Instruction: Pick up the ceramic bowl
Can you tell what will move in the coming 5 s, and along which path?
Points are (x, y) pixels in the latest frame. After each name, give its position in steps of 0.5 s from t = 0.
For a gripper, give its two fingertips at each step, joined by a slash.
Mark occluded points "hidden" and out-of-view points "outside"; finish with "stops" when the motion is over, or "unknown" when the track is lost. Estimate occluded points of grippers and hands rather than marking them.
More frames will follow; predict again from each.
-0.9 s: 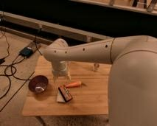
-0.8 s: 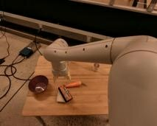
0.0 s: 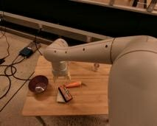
robot's right gripper: (55, 83)/(70, 81) (55, 83)/(70, 81) (55, 83)/(70, 81) (55, 83)/(70, 81) (55, 83)/(70, 81) (55, 83)/(70, 81) (55, 83)/(70, 81) (55, 83)/(70, 81) (55, 83)/(70, 81) (49, 84)/(64, 80) (42, 82)/(57, 78)

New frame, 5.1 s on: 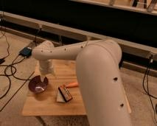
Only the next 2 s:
robot's right gripper: (41, 82)/(56, 78) (40, 83)/(53, 79) (41, 86)/(54, 82) (45, 87)/(51, 85) (46, 83)/(47, 83)

